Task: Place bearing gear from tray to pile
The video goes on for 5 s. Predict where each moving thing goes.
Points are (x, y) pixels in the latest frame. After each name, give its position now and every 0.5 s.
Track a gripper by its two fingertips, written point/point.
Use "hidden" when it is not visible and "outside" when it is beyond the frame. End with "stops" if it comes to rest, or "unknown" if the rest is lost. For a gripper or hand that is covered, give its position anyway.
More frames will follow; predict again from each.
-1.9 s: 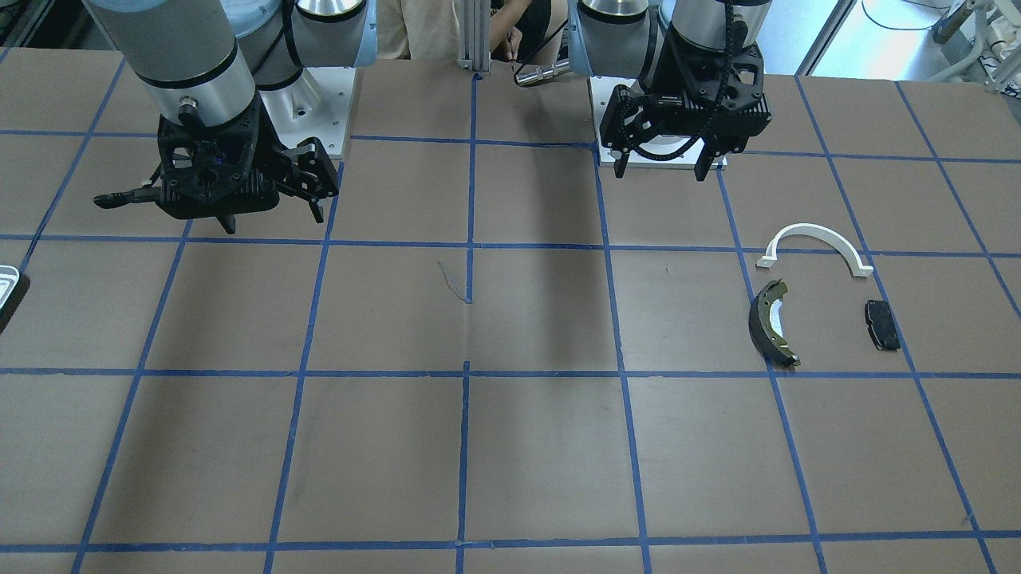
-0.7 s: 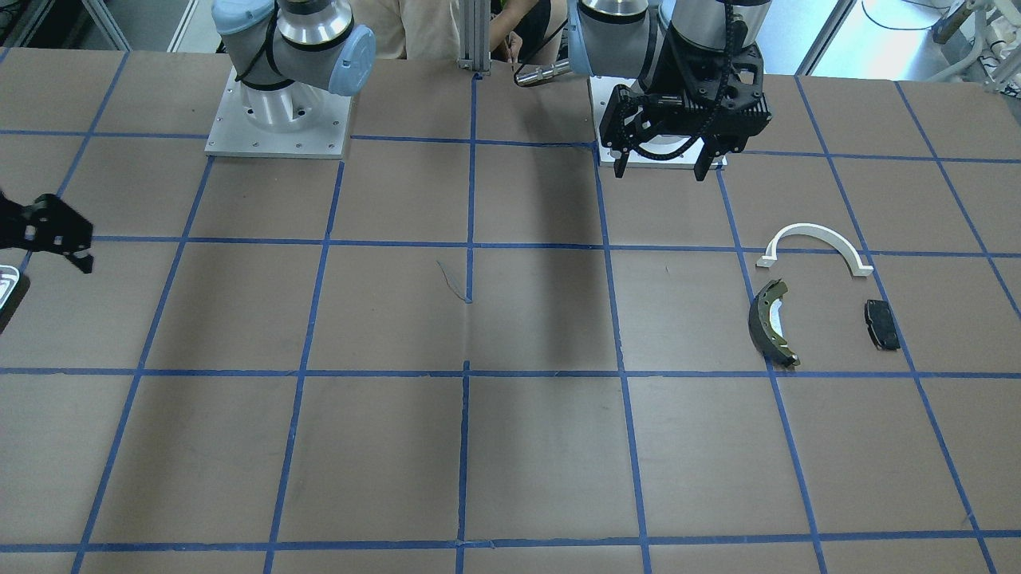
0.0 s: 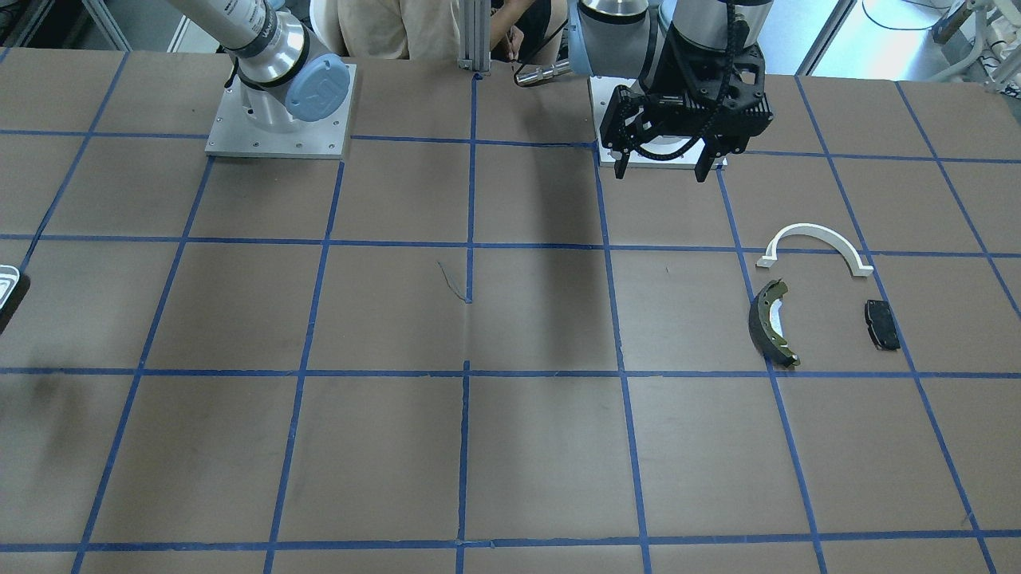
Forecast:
robot's right gripper: outside outside outside outside outside outside (99, 363)/(75, 372) (341, 340)/(319, 344) (467, 327)/(448, 328) (494, 324)/(475, 325) (447, 344)/(389, 348)

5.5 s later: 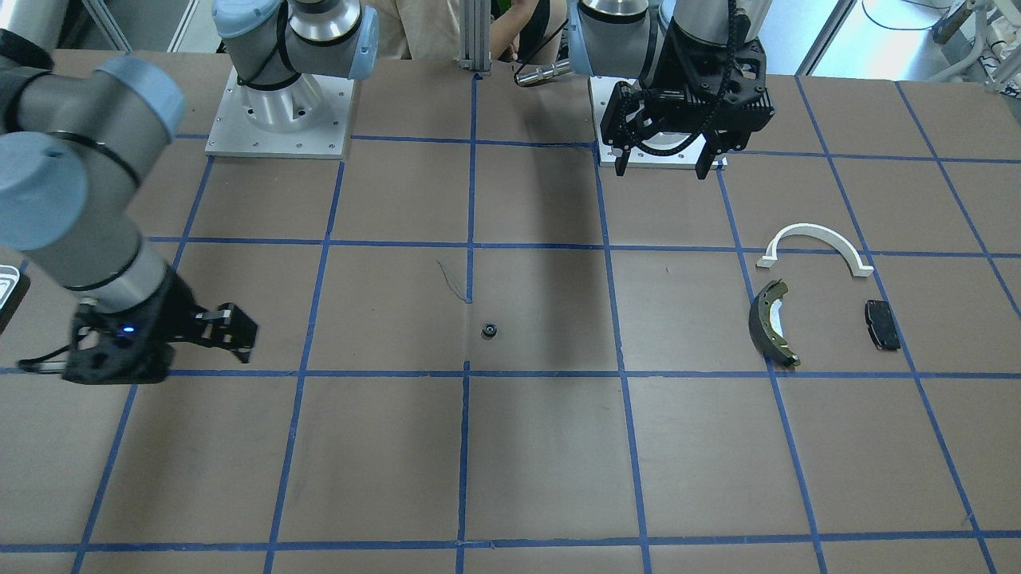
robot's left gripper: (696, 176)/(623, 173) (682, 186)/(611, 183) (607, 230)/(545, 232) (548, 289)/(491, 290) (518, 320)/(463, 318) (512, 330)/(458, 327) (503, 331)/(469, 329) (495, 327)/(481, 326) (542, 293)/(526, 291) (653, 237)/(635, 236) (779, 197)/(761, 197)
robot's right gripper: (244, 353)/(174, 355) (25, 327)/outside outside outside outside outside outside outside outside outside (225, 324)/(208, 326)

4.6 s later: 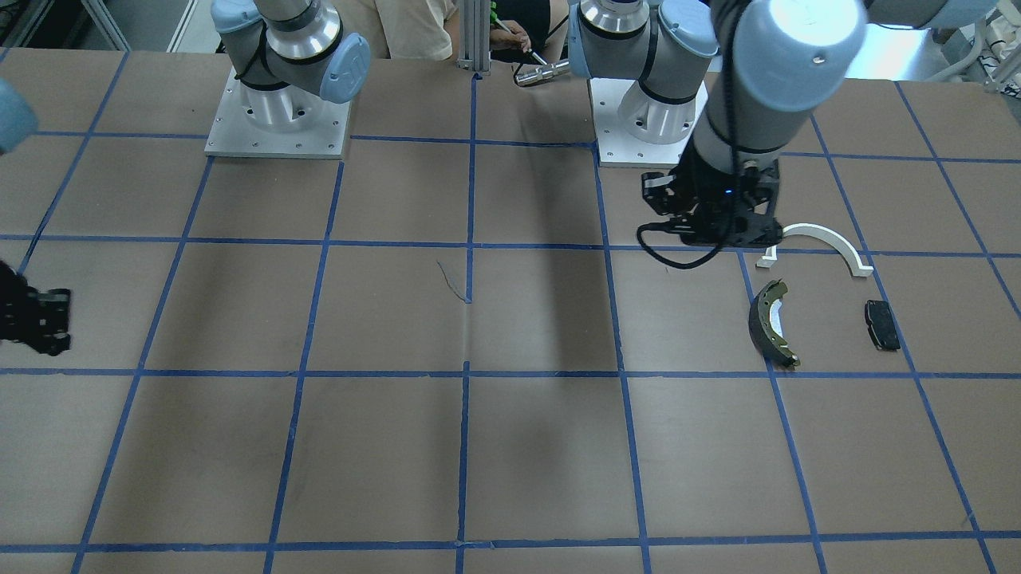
robot's left gripper: (688, 223)/(670, 223) (811, 192)/(794, 192) (892, 203)/(876, 203) (875, 272)/(860, 272) (849, 299)/(836, 298) (845, 306)/(831, 305) (864, 306)/(821, 301) (821, 315)/(766, 313) (664, 311)/(610, 319) (568, 317)/(515, 322) (548, 314)/(496, 318)
robot's right gripper: (53, 343)/(34, 346) (288, 316)/(271, 319) (457, 304)/(442, 307) (509, 301)/(496, 303) (502, 320)/(448, 328) (370, 275)/(293, 278) (294, 214)/(215, 214) (253, 215)/(174, 207) (254, 189)/(173, 180) (272, 206)/(195, 196) (277, 219)/(197, 207)

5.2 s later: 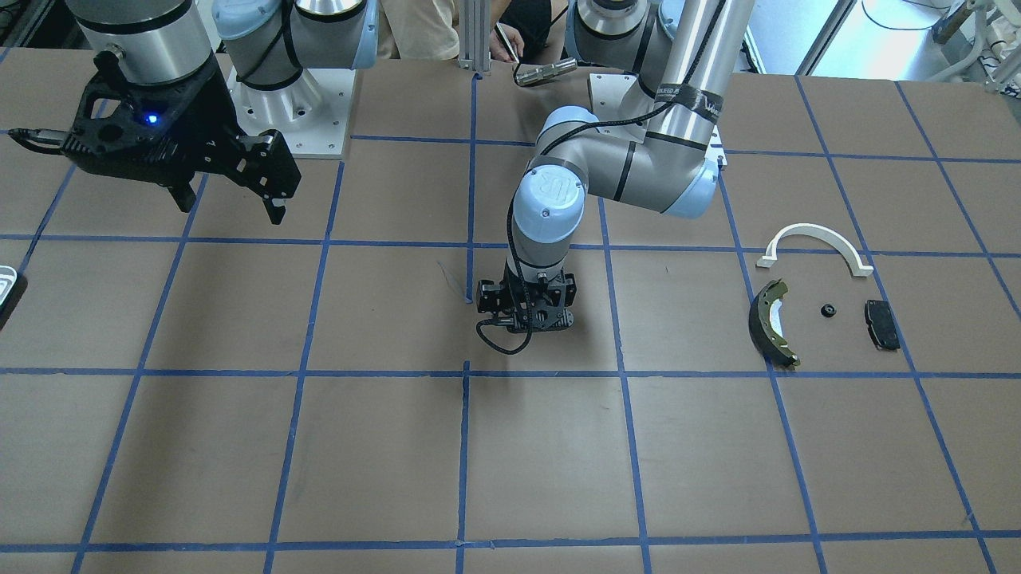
robot's left gripper: (546, 313)/(495, 317) (541, 311)/(497, 314) (534, 310)/(497, 312) (520, 311)/(504, 312) (539, 317)/(522, 317) (633, 318)/(616, 317) (755, 316)/(737, 315) (811, 314)/(794, 313) (821, 316)/(803, 314) (852, 310)/(800, 307) (824, 301)/(768, 301)

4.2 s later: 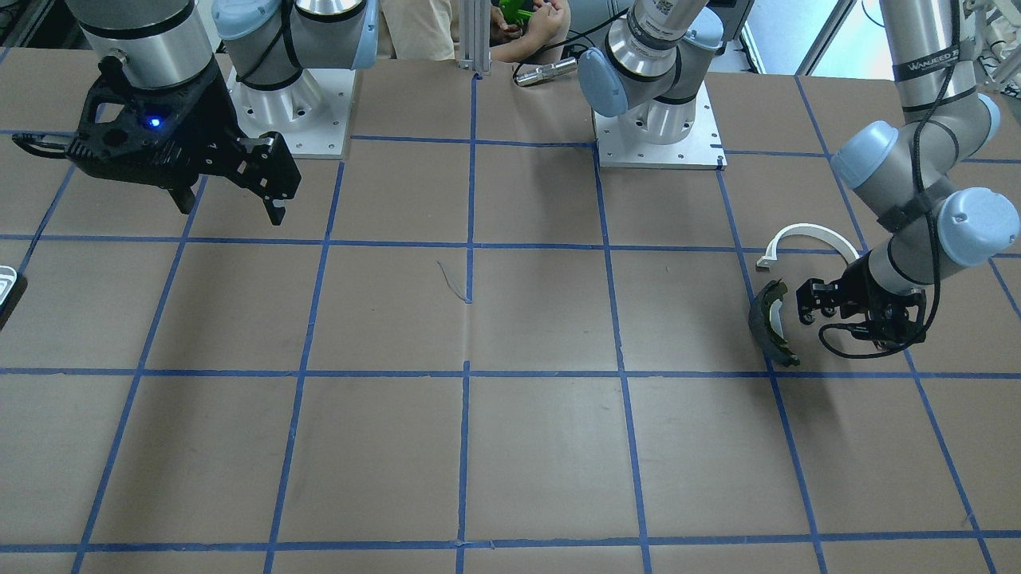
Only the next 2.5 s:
robot's left gripper: (836, 314)/(801, 312) (844, 310)/(789, 307) (800, 285)/(740, 290) (747, 235)/(675, 239) (716, 187)/(642, 186) (721, 179)/(645, 179)

